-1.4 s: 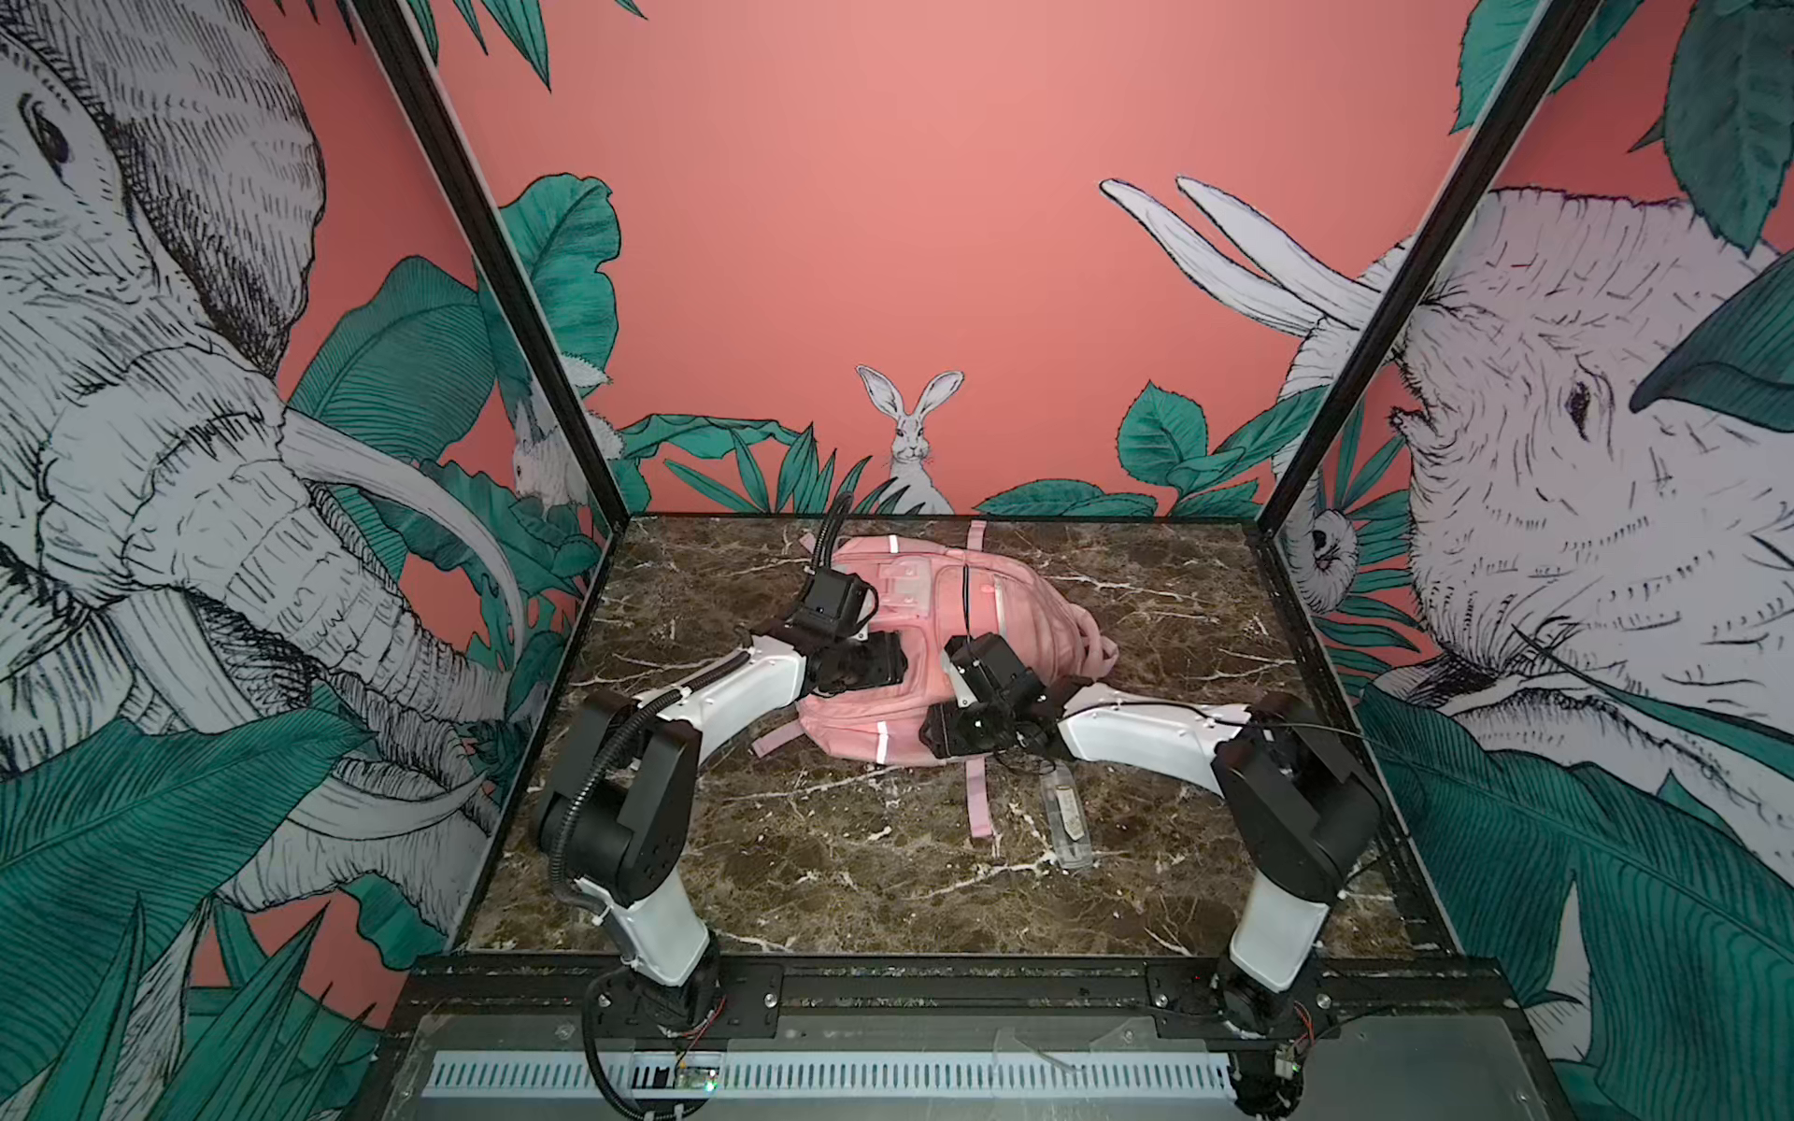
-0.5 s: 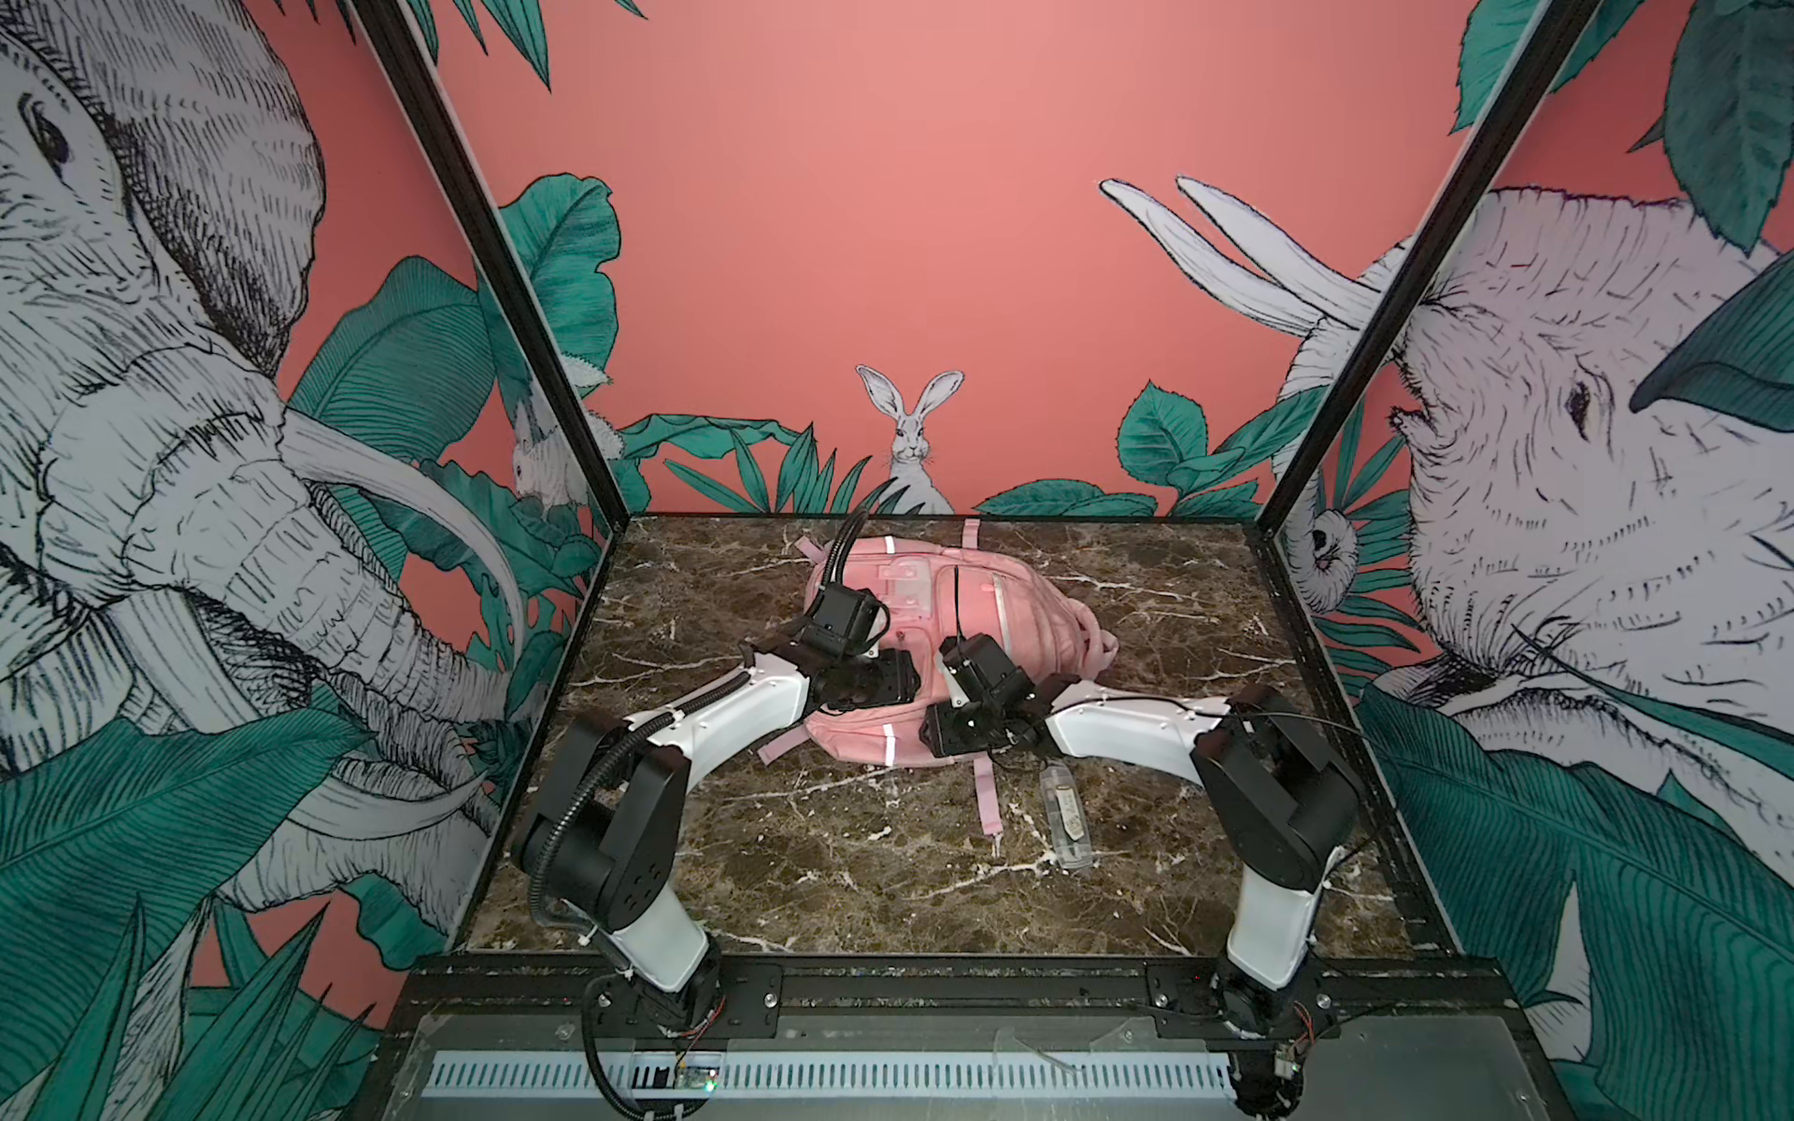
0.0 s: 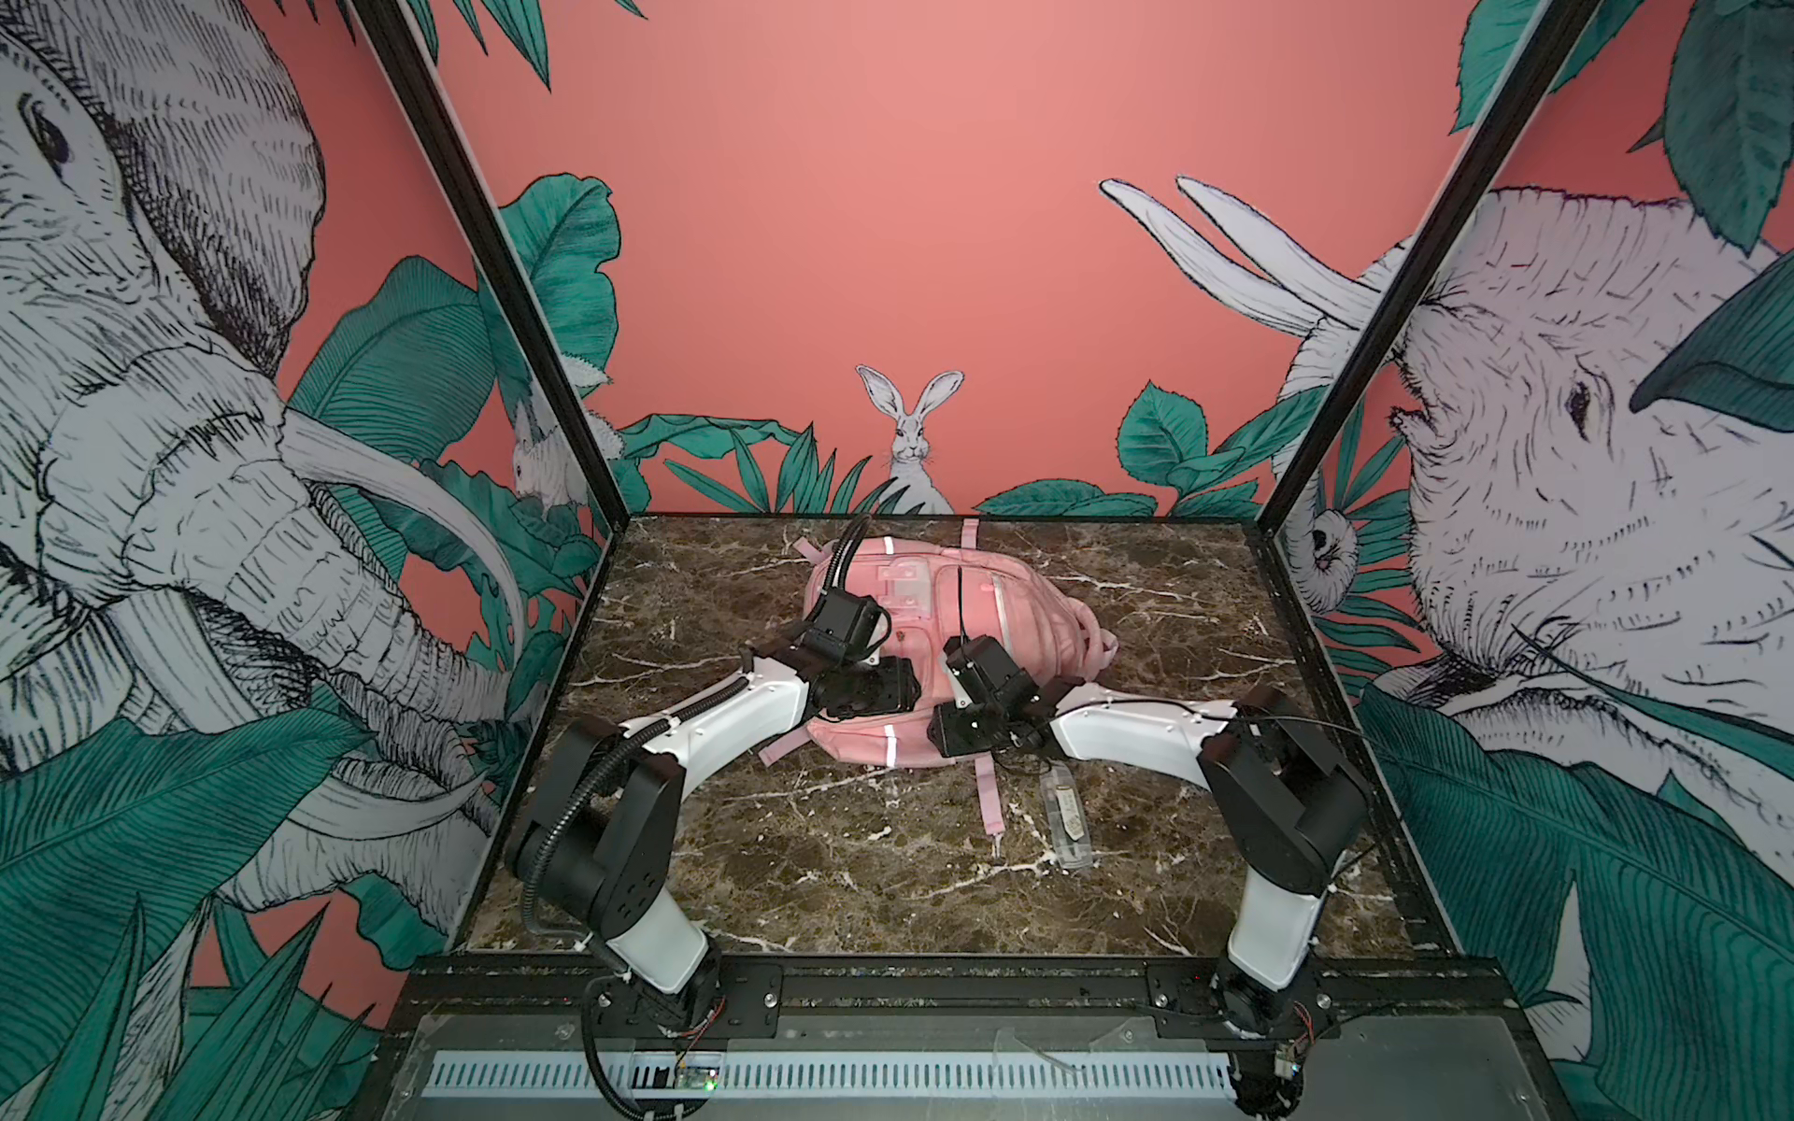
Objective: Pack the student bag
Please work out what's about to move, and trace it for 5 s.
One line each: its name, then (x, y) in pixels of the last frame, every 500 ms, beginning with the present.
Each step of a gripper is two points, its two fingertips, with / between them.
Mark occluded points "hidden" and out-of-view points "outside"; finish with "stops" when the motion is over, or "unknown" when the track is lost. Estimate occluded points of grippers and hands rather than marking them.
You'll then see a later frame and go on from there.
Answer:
robot's left gripper: (886, 698)/(923, 692) (884, 698)/(921, 693) (878, 699)/(915, 692) (863, 700)/(898, 691) (860, 702)/(895, 692) (855, 702)/(890, 689) (839, 696)/(873, 682) (832, 695)/(867, 680) (818, 692)/(852, 675) (787, 698)/(822, 679) (774, 702)/(811, 683)
robot's right gripper: (929, 732)/(951, 729) (937, 724)/(951, 721) (934, 735)/(944, 733) (938, 734)/(941, 733) (958, 740)/(961, 739) (988, 739)/(991, 738) (1021, 733)/(1024, 732) (1030, 731)/(1032, 730) (1033, 732)/(1036, 732) (1044, 735)/(1047, 734) (1073, 738)/(1076, 737)

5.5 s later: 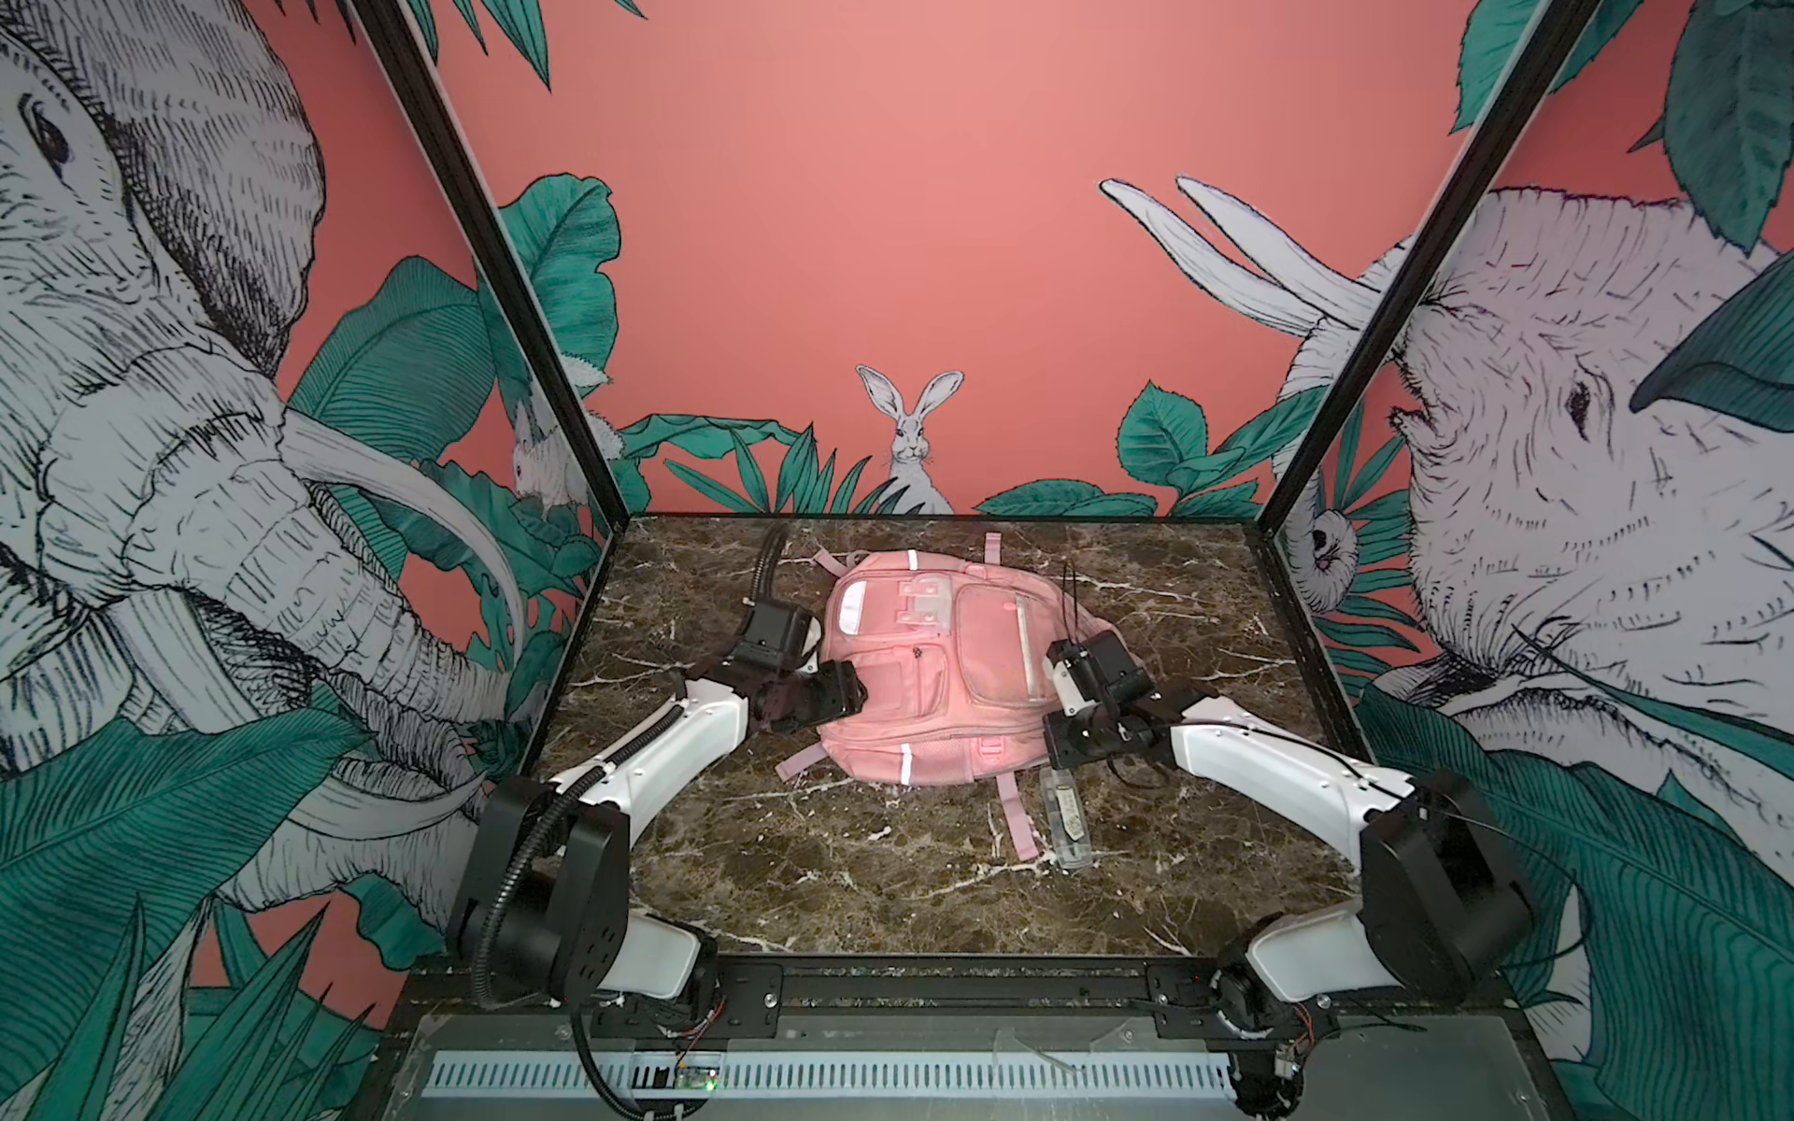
clear plastic pencil case: (1065, 818) (1066, 818) (1068, 818) (1069, 818) (1064, 820) (1048, 824) (1041, 824) (1035, 824) (1026, 827) (1018, 832) (995, 835)
robot's left gripper: (826, 706)/(866, 692) (874, 744)/(913, 729) (859, 725)/(895, 708) (854, 704)/(890, 687) (832, 693)/(866, 673) (822, 671)/(856, 649) (818, 662)/(853, 641) (831, 666)/(872, 650) (876, 703)/(914, 684) (907, 697)/(926, 686) (906, 677)/(907, 675)
robot's right gripper: (1051, 742)/(1054, 741) (1024, 755)/(1027, 754) (1020, 759)/(1022, 758) (1042, 747)/(1045, 745) (1050, 745)/(1052, 743) (1029, 752)/(1032, 751) (1010, 757)/(1012, 755) (1004, 759)/(1006, 758) (1000, 762)/(1003, 760) stops

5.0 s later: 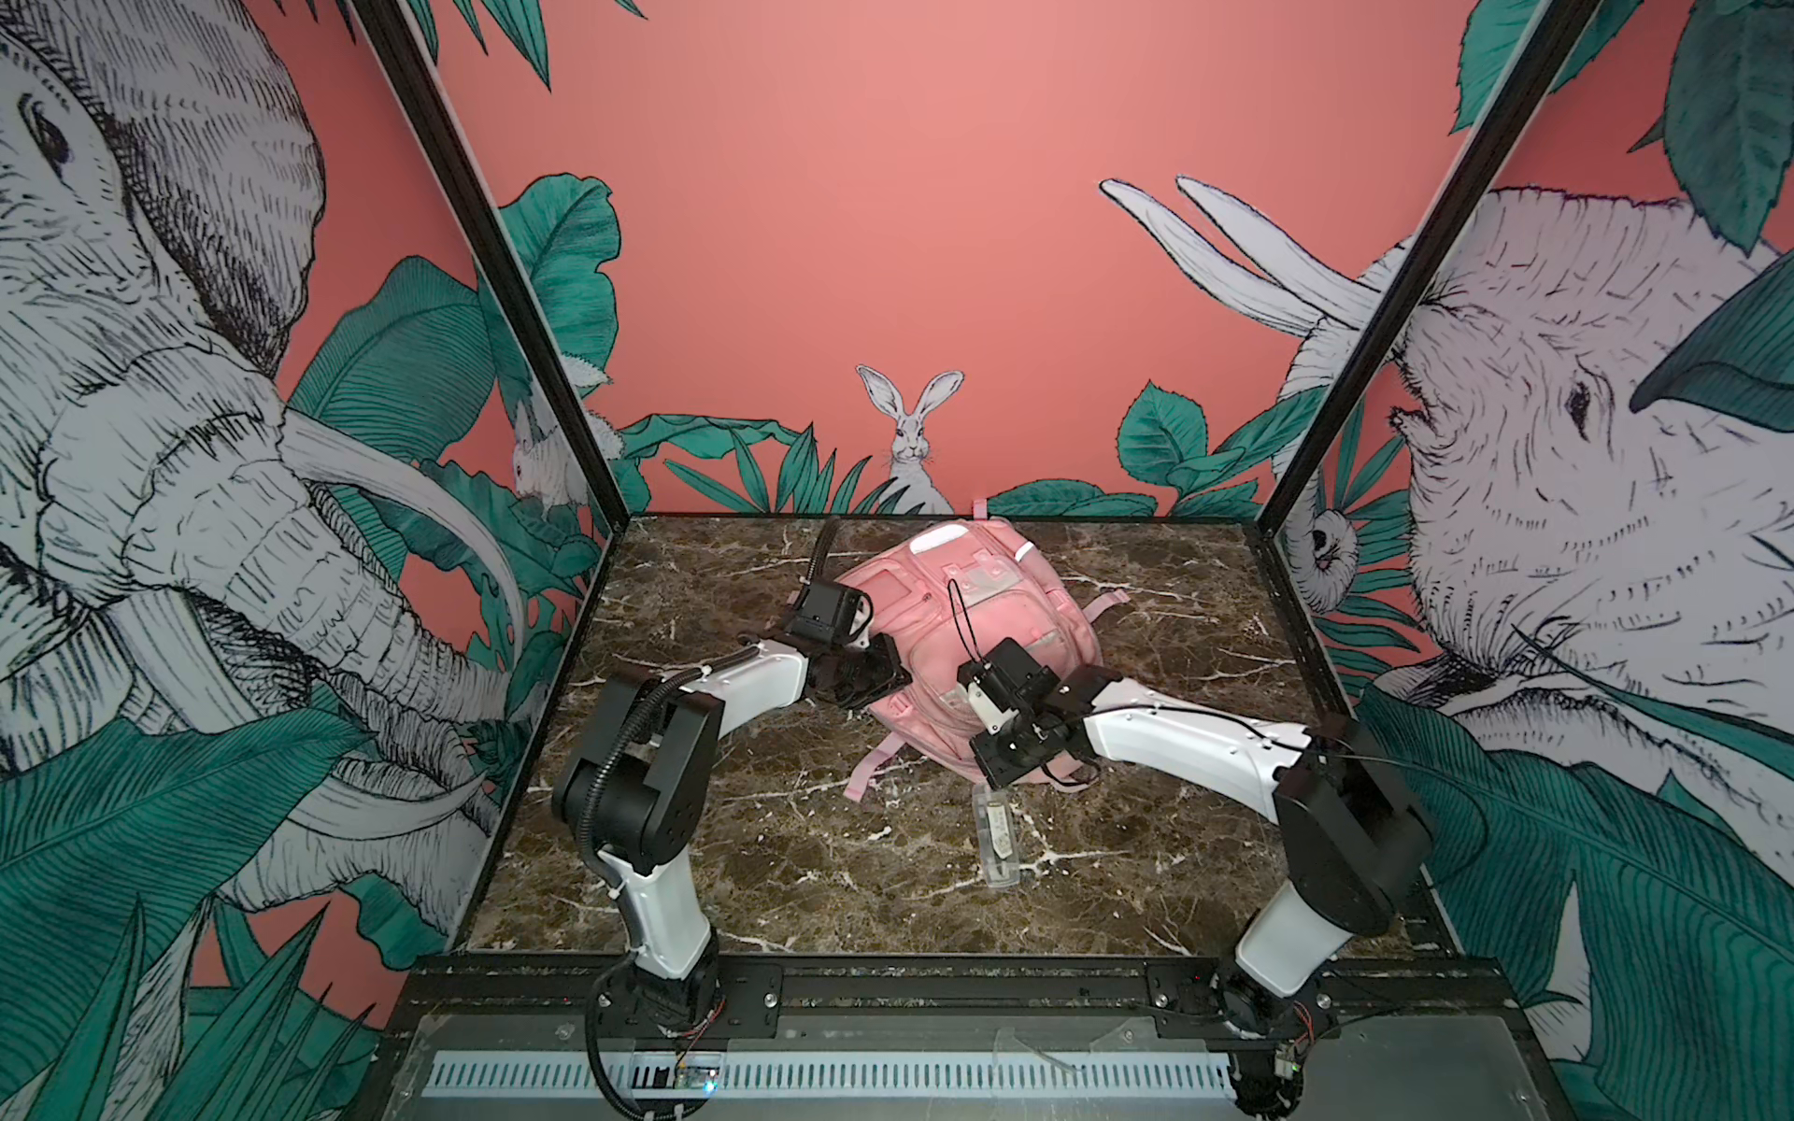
clear plastic pencil case: (995, 835) (969, 835) (959, 835) (936, 834) (913, 834) (911, 838) (909, 843) (903, 844) stops
robot's left gripper: (906, 677)/(907, 675) (884, 672)/(885, 671) (880, 670)/(881, 670) (877, 656)/(879, 655) (852, 654)/(874, 639) (881, 712)/(910, 697) (911, 735)/(942, 717) (928, 722)/(929, 720) (901, 702)/(903, 700) (874, 686)/(875, 685) (873, 664)/(874, 663)
robot's right gripper: (988, 765)/(990, 763) (1013, 753)/(1015, 751) (1033, 737)/(1036, 736) (1009, 744)/(1012, 743) (999, 756)/(1001, 754) (994, 760)/(996, 758) (994, 762)/(997, 761) (997, 763)/(999, 762) (985, 758)/(987, 756) (1017, 758)/(1019, 757) (1015, 747)/(1018, 746)

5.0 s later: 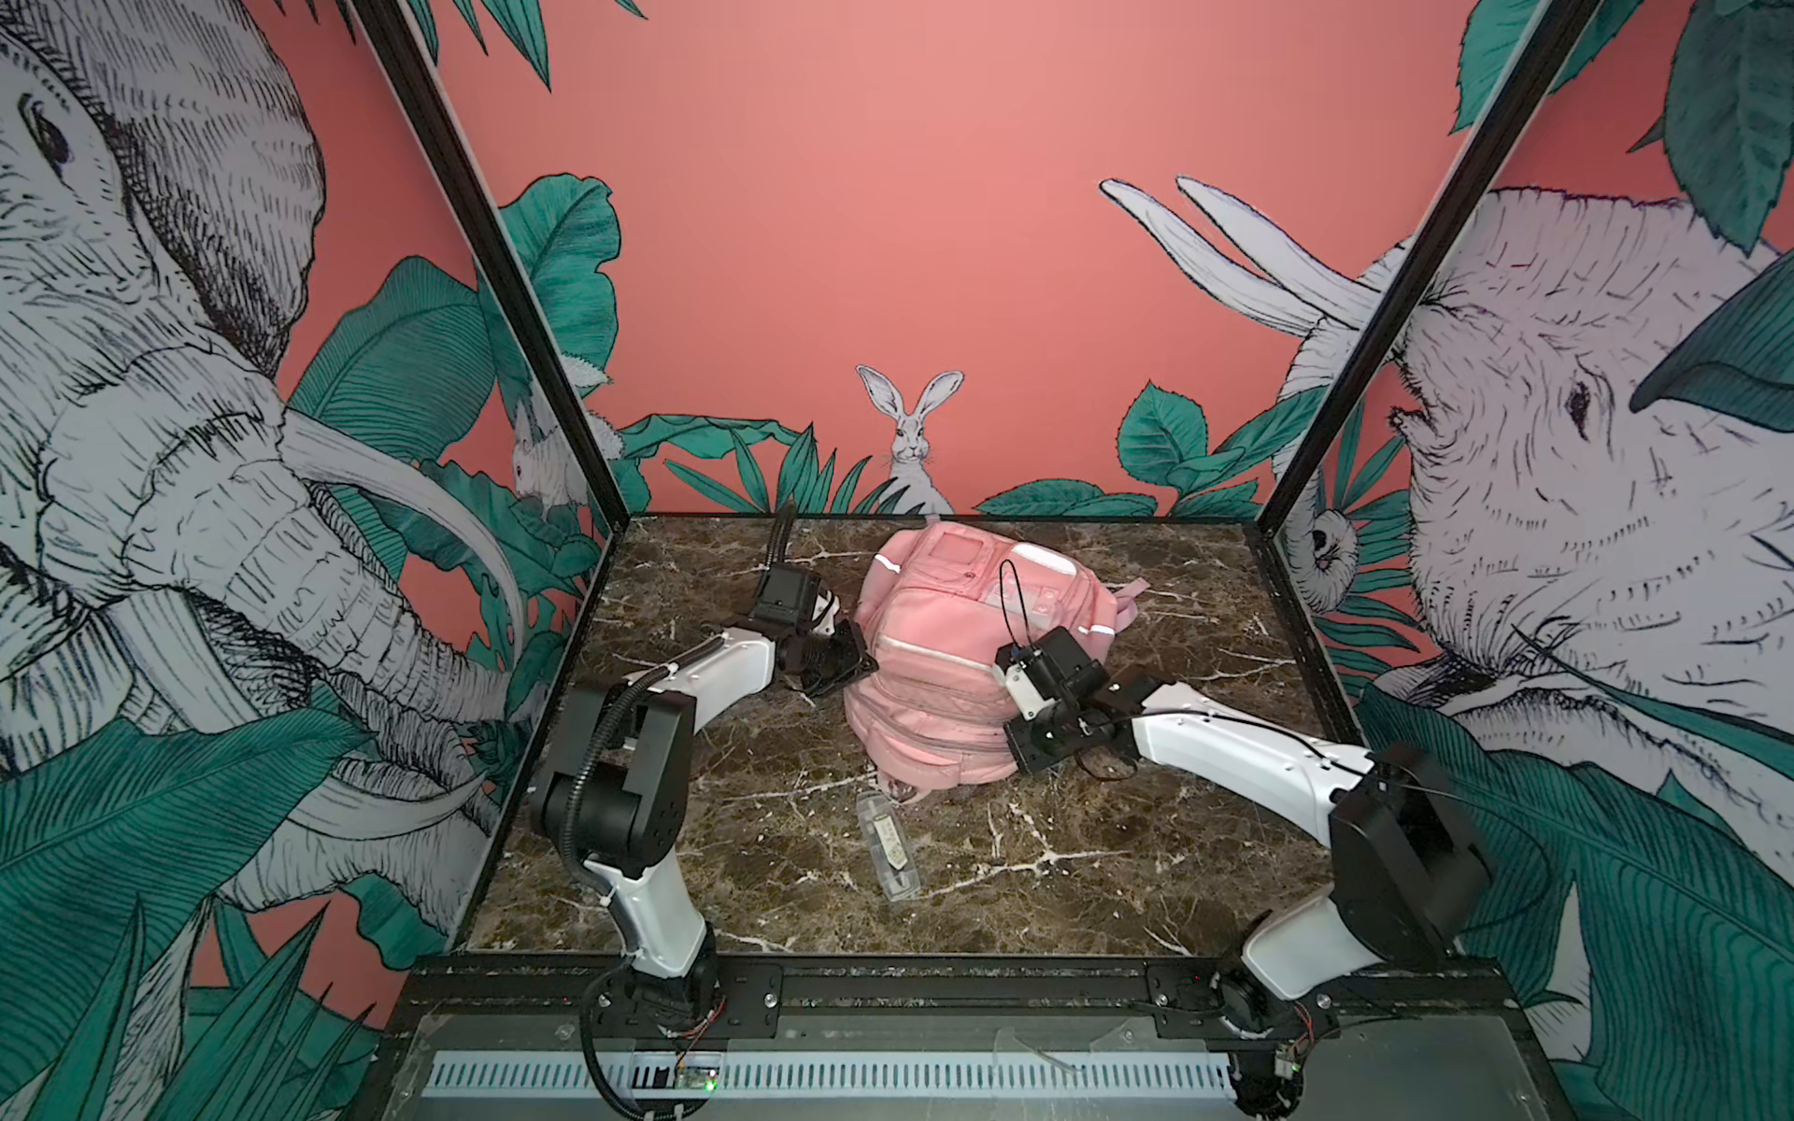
robot's left gripper: (873, 664)/(874, 663) (845, 650)/(869, 634) (904, 710)/(930, 696) (920, 701)/(925, 698) (906, 693)/(907, 692) (888, 690)/(889, 690) stops
robot's right gripper: (1015, 747)/(1018, 746) (974, 750)/(977, 749) (974, 751)/(976, 750) (972, 753)/(975, 752) (971, 756)/(974, 755) (989, 751)/(992, 749) (1020, 736)/(1022, 735) (1045, 719)/(1047, 718) (1028, 733)/(1055, 725) (970, 717)/(1005, 704) (951, 718)/(983, 708)

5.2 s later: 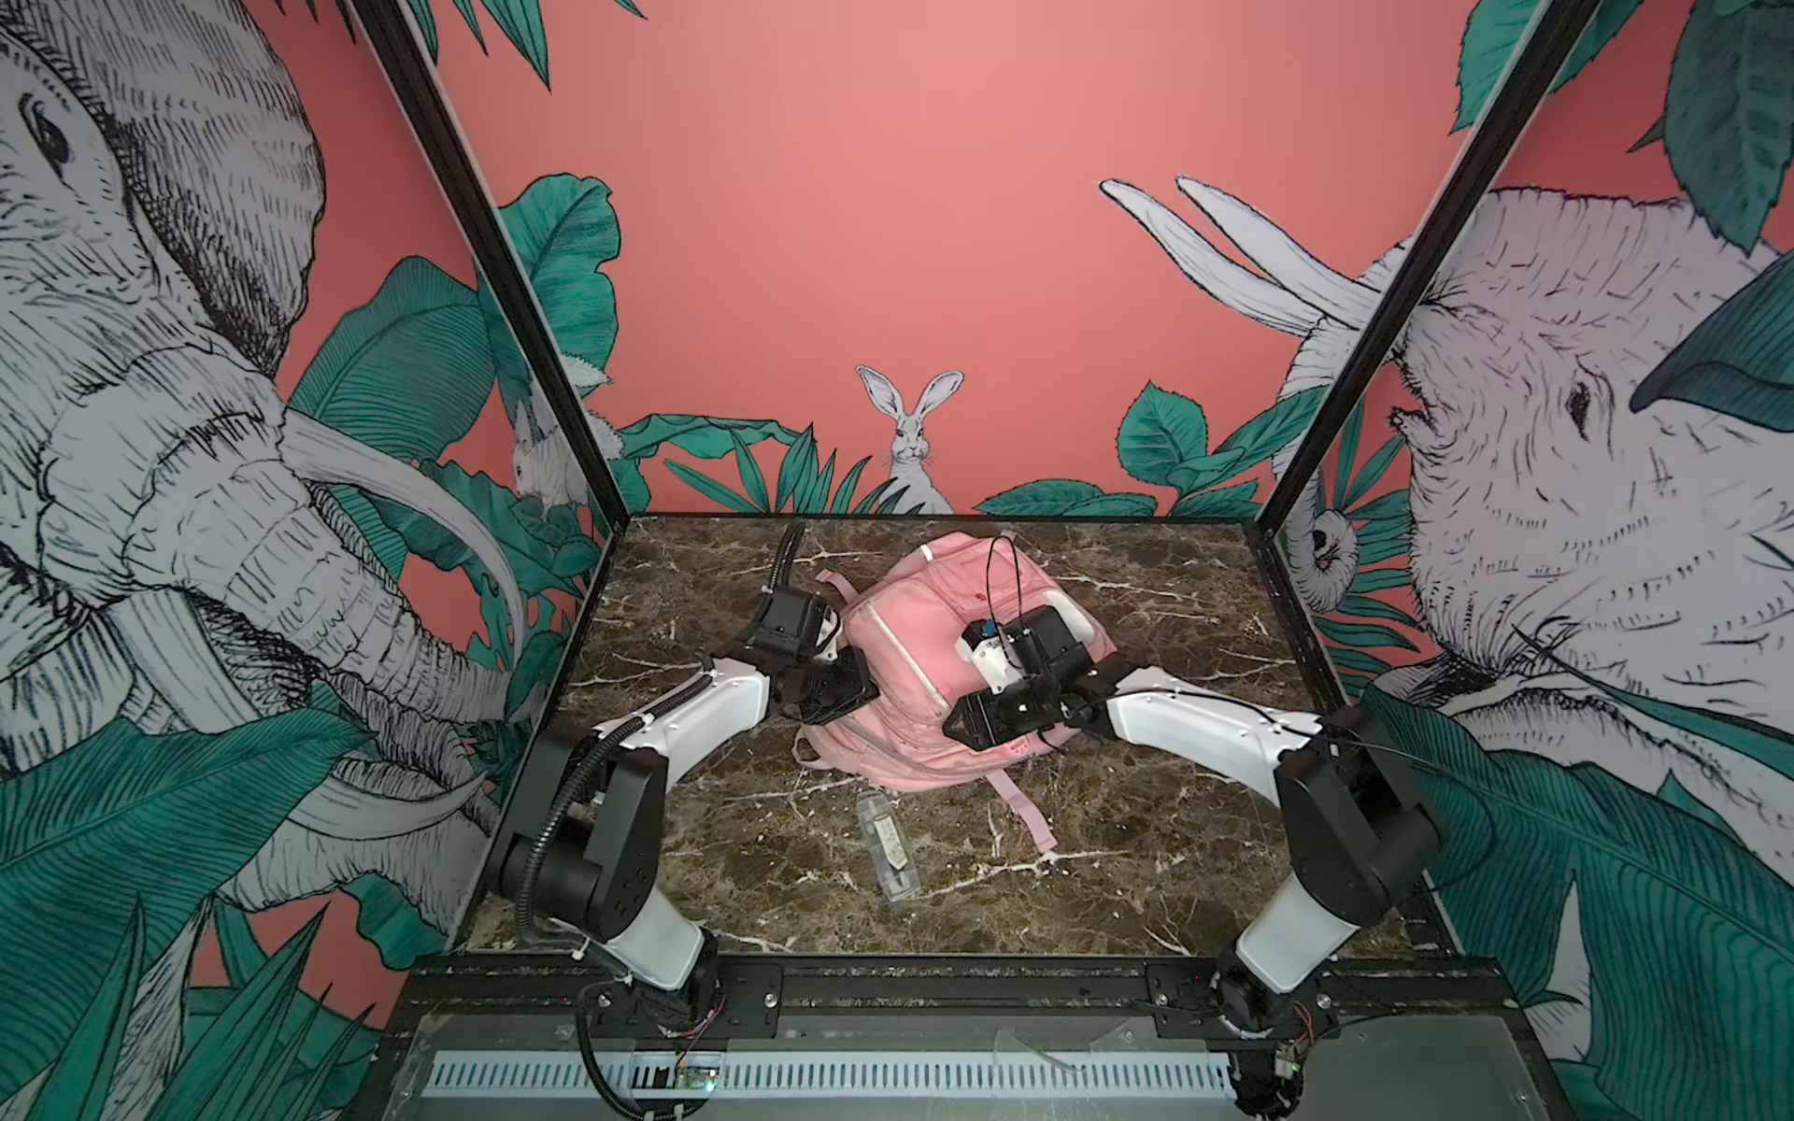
clear plastic pencil case: (889, 844) (889, 844) (889, 844) (889, 844) (889, 844) (889, 844) (889, 844) (891, 849) (898, 867) stops
robot's left gripper: (880, 692)/(881, 691) (880, 692)/(882, 692) (884, 694)/(885, 693) (886, 696)/(888, 695) (892, 700)/(893, 699) (897, 704)/(899, 703) (878, 715)/(908, 704) (861, 641)/(894, 631) (877, 627)/(908, 621) (904, 632)/(924, 629) (898, 633)/(901, 632)
robot's right gripper: (943, 732)/(972, 721) (952, 765)/(968, 756) (952, 736)/(968, 728) (956, 742)/(962, 739) (939, 747)/(942, 745) (911, 742)/(913, 741) (925, 736)/(927, 736) (948, 748)/(949, 747) (965, 757)/(967, 756) stops

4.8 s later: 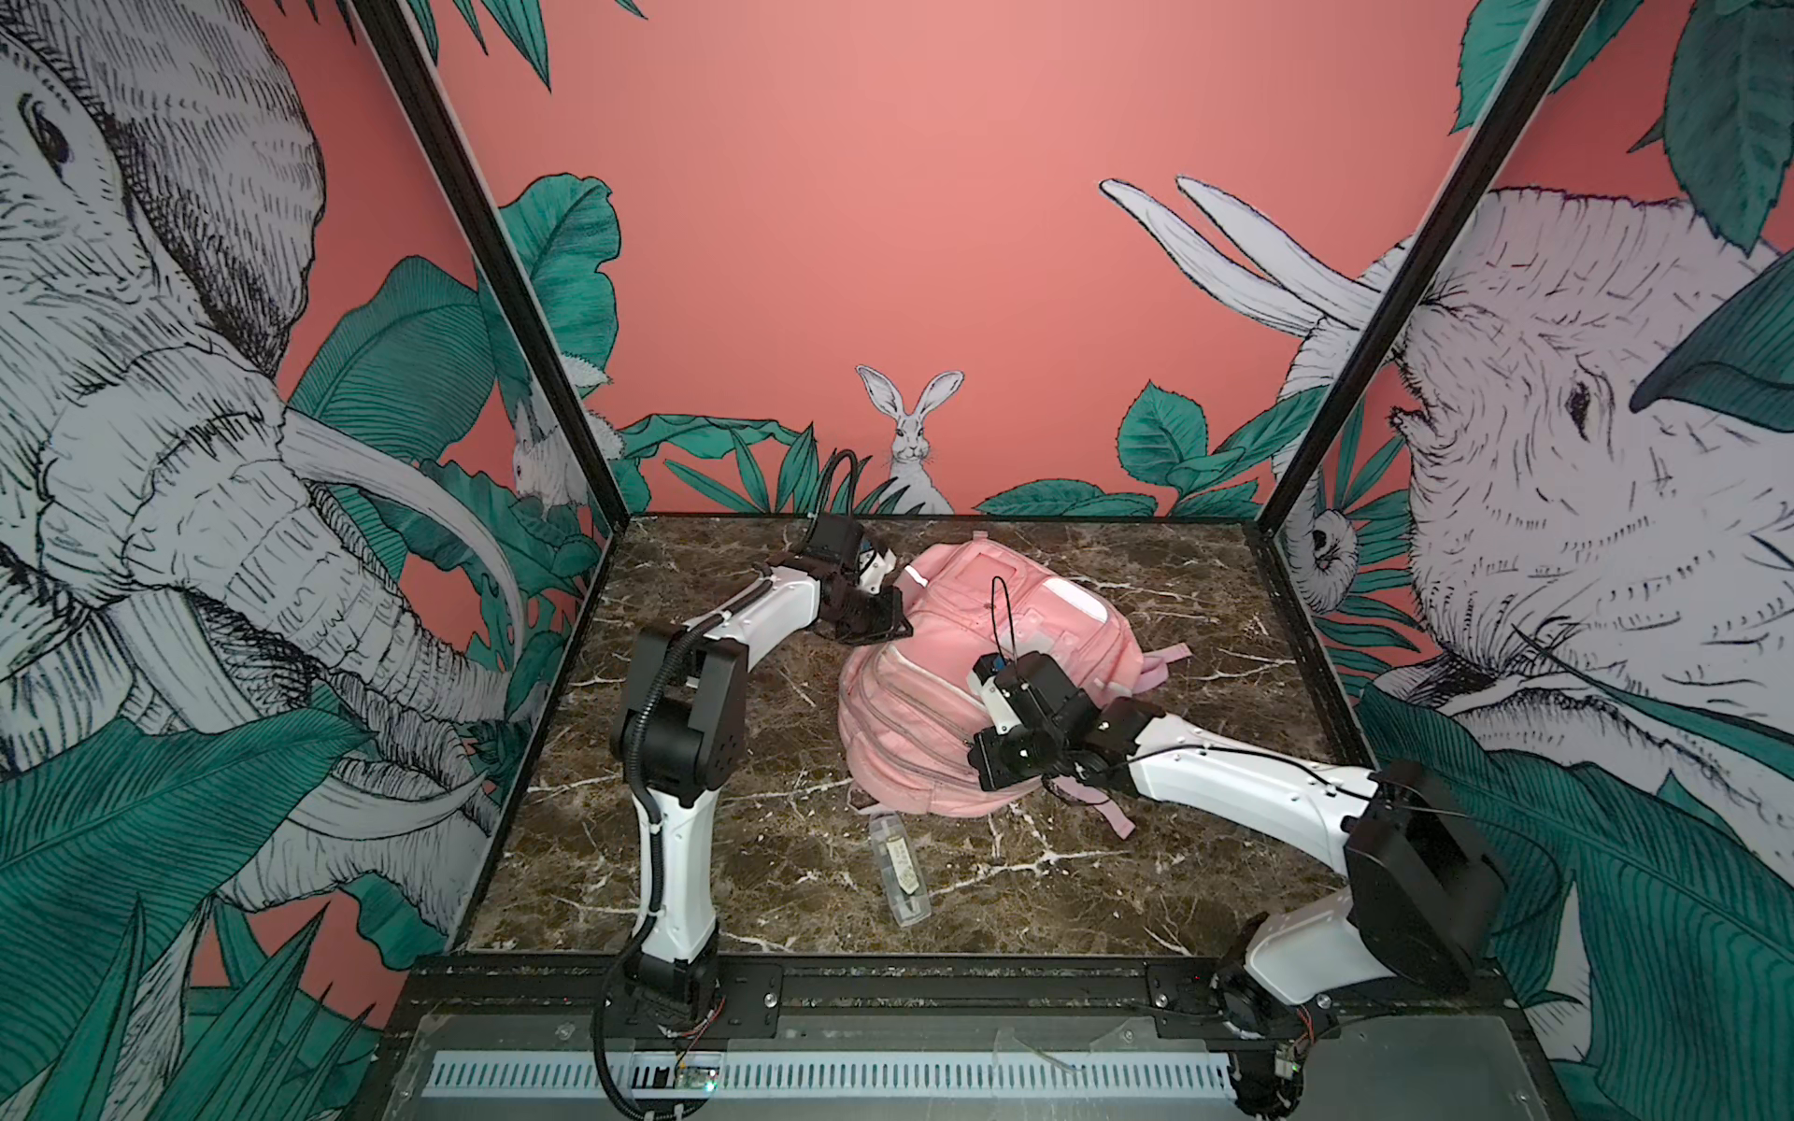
pink backpack: (984, 673) (944, 677) (936, 678) (942, 678) (945, 679) (957, 680) (966, 676) (972, 673) stops
clear plastic pencil case: (900, 869) (909, 890) (913, 896) (915, 897) (925, 903) (947, 916) stops
robot's left gripper: (907, 631)/(912, 630) (864, 647)/(867, 645) (862, 652)/(865, 649) (872, 654)/(875, 651) (872, 658)/(874, 656) (882, 689)/(904, 676) (890, 636)/(923, 631) (908, 648)/(936, 645) (931, 652)/(954, 652) (944, 636)/(967, 637) (957, 648)/(967, 648)
robot's right gripper: (970, 759)/(972, 758) (963, 758)/(965, 758) (940, 761)/(942, 761) (904, 756)/(907, 755) (905, 756)/(907, 756) (970, 741)/(972, 740) (992, 744)/(994, 744) (1021, 739)/(1023, 739) stops

